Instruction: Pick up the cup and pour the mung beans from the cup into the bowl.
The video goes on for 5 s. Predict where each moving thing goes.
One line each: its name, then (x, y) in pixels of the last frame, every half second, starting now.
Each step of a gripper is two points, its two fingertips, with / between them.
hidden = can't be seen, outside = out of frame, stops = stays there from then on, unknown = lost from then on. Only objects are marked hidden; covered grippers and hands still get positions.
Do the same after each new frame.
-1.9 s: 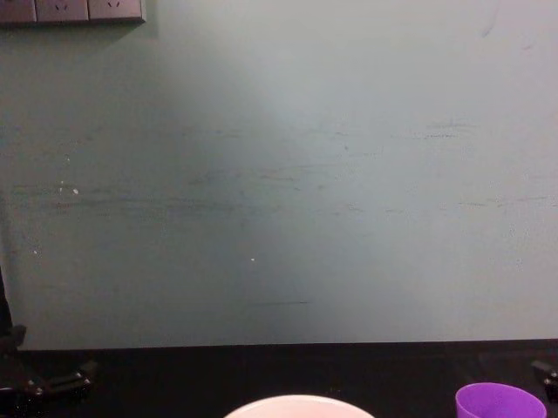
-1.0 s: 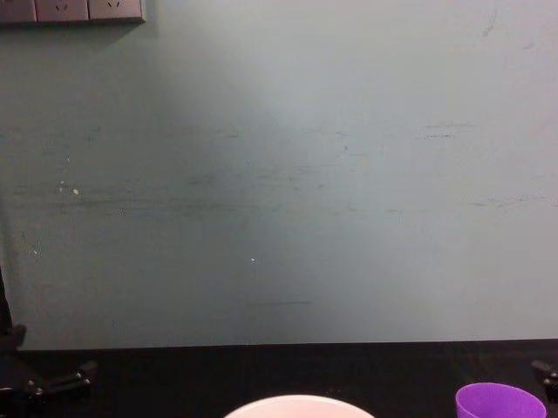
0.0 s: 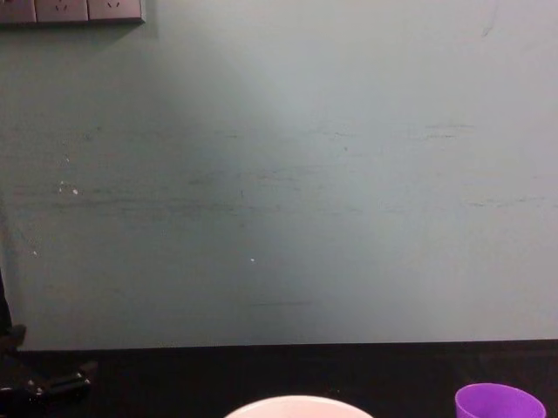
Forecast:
purple plastic cup: (500, 411) (500, 411) (500, 411) (497, 411) (495, 410) (493, 410) (493, 410) (493, 410) (493, 409) (493, 409) (497, 332)
right gripper: outside outside (488, 416)/(535, 398) (471, 416)/(525, 396) (453, 416)/(514, 394) (439, 416)/(506, 392) (439, 416)/(506, 392) (439, 416)/(506, 392) (443, 414)/(502, 395) (444, 414)/(500, 395) (447, 322)/(503, 308)

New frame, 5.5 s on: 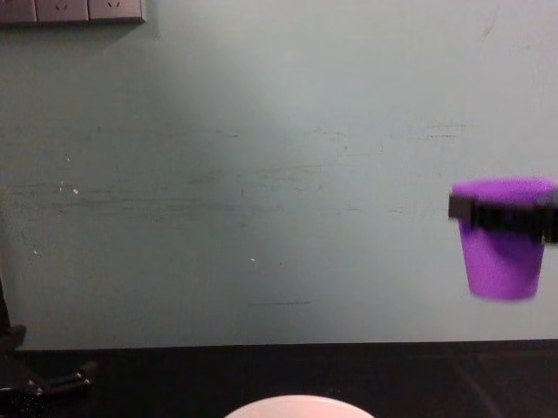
purple plastic cup: (503, 236) (505, 162) (505, 153) stops
right gripper: (451, 207)/(506, 199) (451, 130)/(506, 128) (452, 120)/(506, 119) stops

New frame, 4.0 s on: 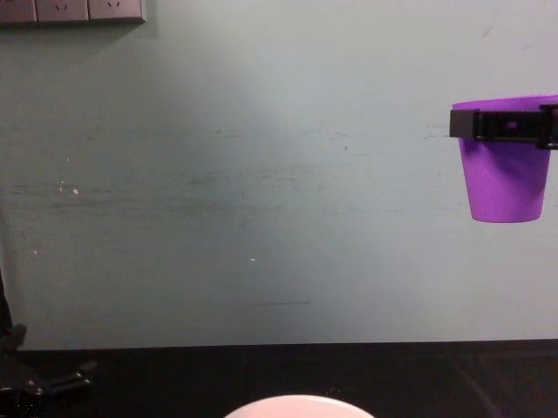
purple plastic cup: (506, 156) (506, 156) (506, 156) (506, 156) (506, 156) (502, 168) (486, 209) (462, 264) (440, 302) (422, 320) (413, 330)
right gripper: (452, 124)/(506, 123) (452, 124)/(506, 123) (452, 124)/(506, 123) (452, 124)/(506, 123) (452, 124)/(506, 123) (448, 135)/(502, 134) (434, 178)/(488, 171) (408, 240)/(464, 221) (384, 294)/(438, 253) (370, 336)/(406, 270) (366, 360)/(386, 284)

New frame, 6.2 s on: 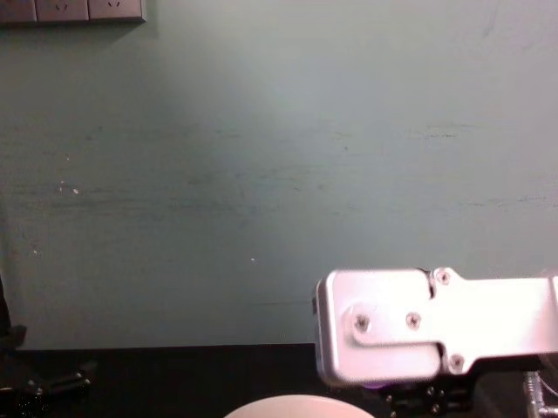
purple plastic cup: (401, 348) (398, 348) (395, 347) (391, 344) (389, 341) (386, 342) (386, 344) (386, 341) (409, 325) (466, 292) (522, 258)
mung beans: hidden hidden (383, 376) (377, 378) (374, 379) (370, 383) (363, 392) (354, 401) hidden hidden hidden
right gripper: (366, 395)/(362, 313) (370, 398)/(355, 319) (373, 401)/(347, 325) (375, 401)/(341, 326) (375, 397)/(338, 320) (378, 394)/(334, 319) (382, 398)/(331, 324) (382, 396)/(327, 327) (396, 372)/(357, 309) (430, 317)/(438, 260) (463, 262)/(519, 212)

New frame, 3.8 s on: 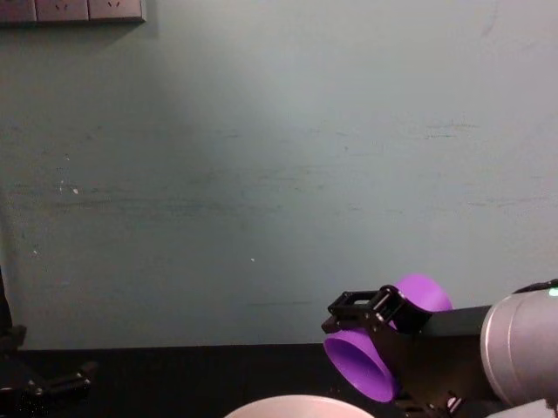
purple plastic cup: (386, 339) (443, 305) (500, 271) (522, 279) (518, 317) (513, 322) (527, 334) (526, 335) (515, 334) (507, 367) (495, 379)
right gripper: (383, 394)/(325, 328) (416, 339)/(406, 280) (450, 284)/(487, 231) (465, 270)/(524, 233) (466, 292)/(528, 270) (464, 306)/(527, 274) (483, 319)/(549, 283) (481, 322)/(546, 284) (472, 316)/(532, 281) (466, 344)/(527, 317) (454, 368)/(512, 340)

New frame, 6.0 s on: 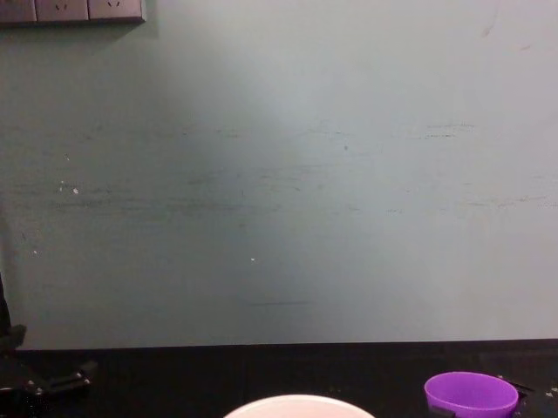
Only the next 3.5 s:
right gripper: (431, 415)/(484, 387) (428, 416)/(473, 377) (430, 412)/(471, 366) (453, 378)/(500, 336) (490, 329)/(547, 294) outside outside outside

